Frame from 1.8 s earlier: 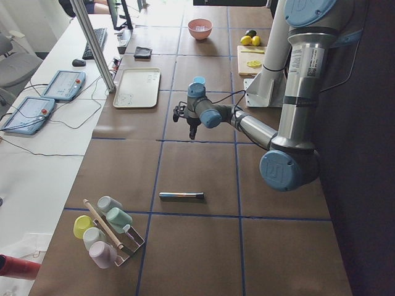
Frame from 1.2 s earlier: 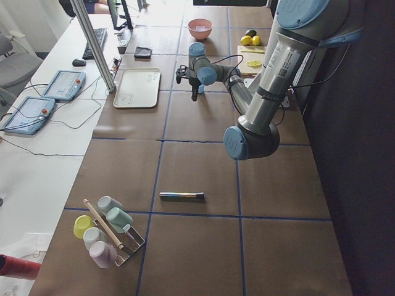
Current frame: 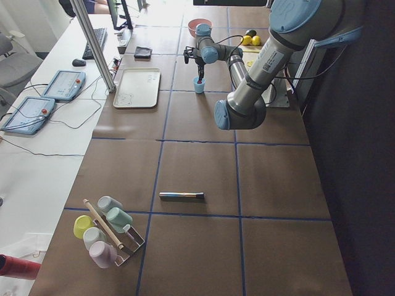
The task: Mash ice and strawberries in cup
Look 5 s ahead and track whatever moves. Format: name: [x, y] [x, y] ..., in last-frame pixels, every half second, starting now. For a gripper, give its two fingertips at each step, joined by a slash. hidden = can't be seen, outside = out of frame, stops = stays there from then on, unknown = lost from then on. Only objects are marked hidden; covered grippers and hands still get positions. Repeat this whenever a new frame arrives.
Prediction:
robot's left gripper: [200, 81]/[199, 74] [199, 86]/[199, 76] [186, 105]/[190, 95] [170, 133]/[176, 120] [167, 175]/[176, 159] [169, 198]/[176, 180] [170, 205]/[174, 187] [173, 205]/[177, 188] [169, 204]/[173, 187] [168, 202]/[172, 188] [169, 198]/[171, 193]

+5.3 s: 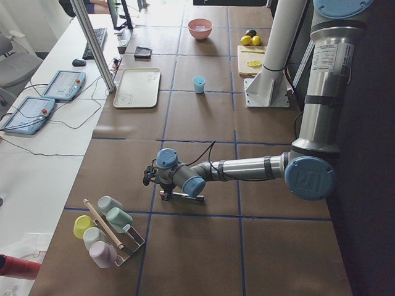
steel muddler with black tip: [182, 196] [173, 167] [163, 137] [166, 112] [180, 91] [194, 70] [193, 67] [193, 64] [194, 65] [195, 68] [196, 69]
robot's left gripper: [168, 195]/[170, 190] [158, 165]/[160, 161] [148, 126]/[151, 122] [157, 95]/[161, 91] [172, 71]/[177, 69] [190, 52]/[195, 50] [191, 42]/[195, 40] [188, 47]/[192, 45] [187, 54]/[191, 52] [191, 59]/[195, 57] [190, 58]/[195, 57]

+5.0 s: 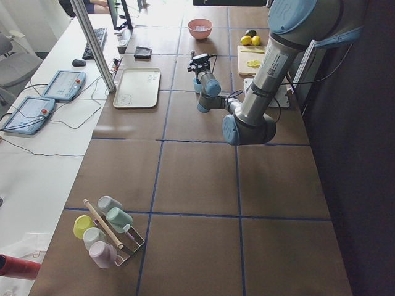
steel muddler with black tip: [196, 69] [189, 62] [181, 62] [175, 78] [172, 104] [171, 126] [173, 145] [178, 166] [184, 188] [189, 196] [191, 197]
robot's left gripper: [191, 58]/[195, 57] [180, 50]/[184, 49] [170, 55]/[174, 53] [165, 75]/[169, 73] [162, 97]/[167, 96] [156, 123]/[161, 122] [157, 151]/[160, 147] [169, 177]/[170, 172] [171, 197]/[172, 191] [177, 200]/[178, 195] [178, 201]/[180, 191]

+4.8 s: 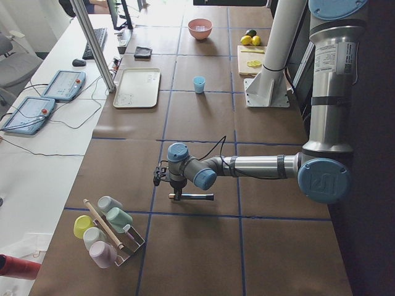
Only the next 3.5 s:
robot's left gripper: [179, 200]/[180, 195] [177, 200]/[180, 184] [169, 202]/[176, 184] [172, 211]/[175, 188] [176, 216]/[179, 193] [177, 218]/[181, 194] [179, 220]/[183, 197] [180, 220]/[183, 197]

